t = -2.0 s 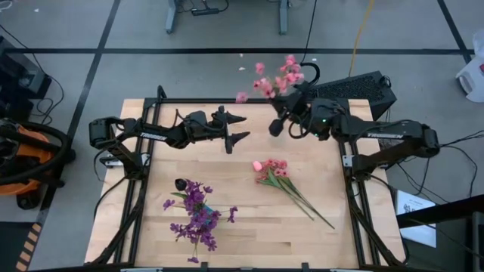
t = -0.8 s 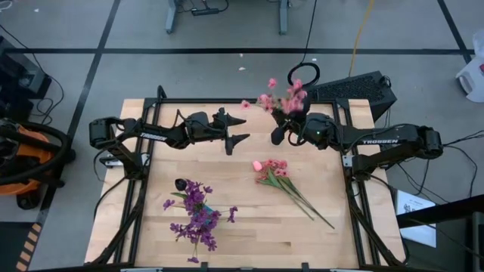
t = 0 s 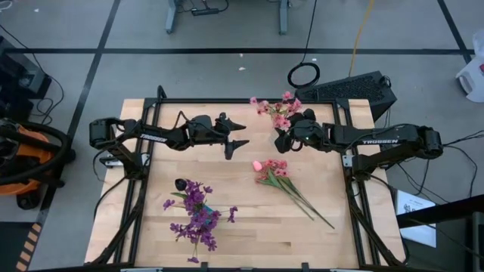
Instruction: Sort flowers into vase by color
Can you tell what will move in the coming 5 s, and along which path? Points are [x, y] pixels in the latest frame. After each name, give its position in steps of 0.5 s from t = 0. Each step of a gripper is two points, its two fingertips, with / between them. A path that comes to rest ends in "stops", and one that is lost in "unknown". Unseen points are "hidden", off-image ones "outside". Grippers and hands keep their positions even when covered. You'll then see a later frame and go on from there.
pink blossom bunch: [287, 187] [287, 187] [287, 187] [287, 187] [287, 186] [287, 186] [287, 186] [287, 186] [286, 185] [282, 183] [277, 178]
robot's left gripper: [246, 128]/[249, 141] [245, 130]/[248, 143] [246, 132]/[248, 145] [246, 132]/[248, 145] [247, 136]/[249, 149] [247, 136]/[249, 149] [247, 137]/[249, 150] [248, 140]/[250, 153] stops
robot's right gripper: [274, 127]/[283, 119] [284, 138]/[294, 129] [289, 170]/[297, 159] [283, 201]/[286, 192] [282, 197]/[284, 192] [278, 197]/[280, 193] [292, 188]/[295, 184] [287, 190]/[292, 182] [289, 187]/[289, 187] [287, 186]/[287, 186] [281, 179]/[281, 179]

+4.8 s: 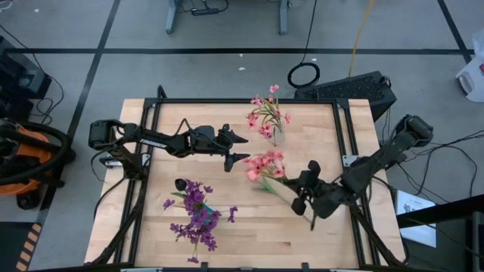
pink blossom bunch: [278, 180] [275, 176] [272, 172] [269, 166] [268, 159] [269, 157] [272, 153] [275, 149] [276, 144] [275, 138] [277, 136]
robot's left gripper: [248, 142]/[250, 155] [249, 147]/[250, 161] [254, 152]/[253, 168] [254, 156]/[252, 172] [253, 153]/[251, 168] [253, 162]/[249, 177] [253, 160]/[251, 169] [251, 158]/[251, 159] stops
robot's right gripper: [285, 182]/[285, 182] [278, 170]/[278, 170] [265, 169]/[265, 169] [256, 159]/[256, 159] [259, 156]/[259, 156] [257, 155]/[257, 155] [256, 151]/[256, 151] [252, 154]/[254, 150] [257, 156]/[264, 144] [259, 150]/[264, 142] [255, 151]/[262, 140]

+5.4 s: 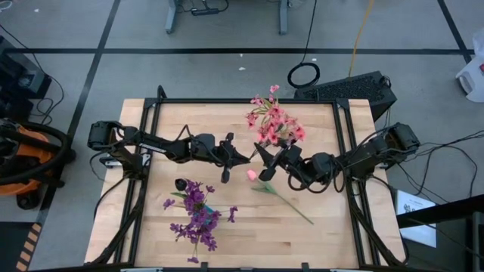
pink blossom bunch: [278, 134] [278, 136] [309, 122] [331, 119] [326, 122] [327, 106] [322, 103] [318, 101] [313, 100] [305, 99] [313, 101]
robot's left gripper: [250, 161]/[250, 162] [250, 161]/[250, 163] [249, 156]/[248, 168] [249, 140]/[250, 152] [252, 120]/[254, 132] [272, 120]/[274, 131] [276, 116]/[277, 127] [275, 118]/[276, 122] stops
robot's right gripper: [254, 143]/[261, 134] [258, 139]/[259, 138] [287, 126]/[287, 126] [306, 124]/[306, 124] [303, 141]/[303, 141] [307, 112]/[307, 112] [303, 108]/[303, 108] [299, 107]/[299, 107] [299, 104]/[299, 104] [290, 105]/[290, 104] [298, 105]/[298, 105]

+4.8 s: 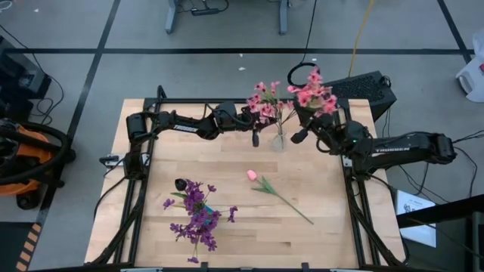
pink blossom bunch: [309, 99] [314, 102] [305, 105] [297, 109] [289, 113] stops
pink tulip: [278, 195] [278, 195] [278, 195] [278, 195] [278, 195] [278, 195] [278, 195] [278, 195] [278, 194] [279, 193] [283, 184]
robot's right gripper: [293, 103]/[293, 103] [297, 108]/[297, 108] [291, 110]/[291, 110] [285, 114]/[285, 114] [280, 118]/[280, 118] [279, 127]/[284, 120] [286, 141]/[292, 133] [282, 182]/[285, 173] [277, 200]/[279, 191] [278, 195]/[278, 194] [282, 187]/[283, 187]

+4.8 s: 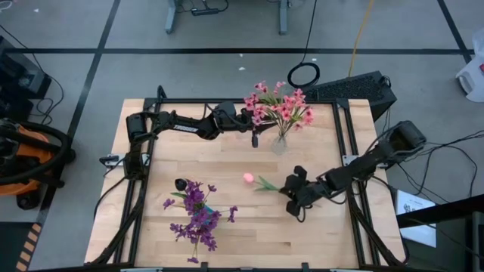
pink tulip: [279, 191] [292, 170] [297, 158] [294, 150] [293, 146] [290, 143] [292, 141] [299, 141] [301, 141] [303, 140] [315, 136]
robot's left gripper: [277, 119]/[277, 124] [274, 116]/[274, 128] [257, 124]/[257, 136] [264, 160]/[260, 172] [283, 157]/[283, 170] [285, 158]/[285, 168] [285, 157]/[285, 158] [277, 158]/[277, 158] [277, 161]/[277, 161] [277, 160]/[277, 161] [274, 144]/[277, 154]
robot's right gripper: [278, 192]/[279, 192] [291, 171]/[291, 171] [292, 158]/[292, 158] [299, 153]/[299, 153] [291, 153]/[291, 153] [284, 148]/[284, 148] [283, 147]/[284, 146] [282, 158]/[284, 146] [292, 156]/[293, 147] [292, 151]/[292, 151] [308, 143]/[308, 143]

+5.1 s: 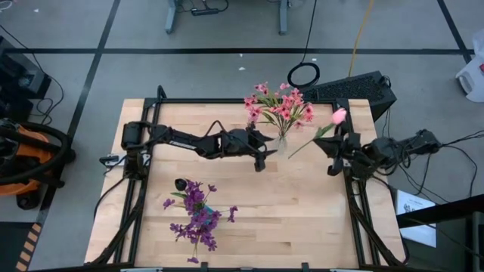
pink tulip: [320, 134] [337, 120] [327, 117] [318, 119] [311, 121] [306, 124] [306, 122] [300, 122] [292, 123] [288, 124] [285, 126]
robot's left gripper: [274, 140]/[276, 151] [274, 131]/[276, 140] [274, 132]/[276, 140] [274, 134]/[276, 142] [274, 132]/[277, 141] [274, 132]/[276, 140] [271, 130]/[274, 138] [274, 132]/[277, 140] stops
robot's right gripper: [312, 140]/[312, 140] [327, 124]/[327, 124] [319, 121]/[319, 121] [312, 122]/[312, 122] [305, 125]/[305, 125] [301, 126]/[301, 126] [302, 123]/[302, 123] [296, 124]/[296, 124] [289, 124]/[289, 124] [284, 127]/[284, 127] [281, 130]/[281, 130]

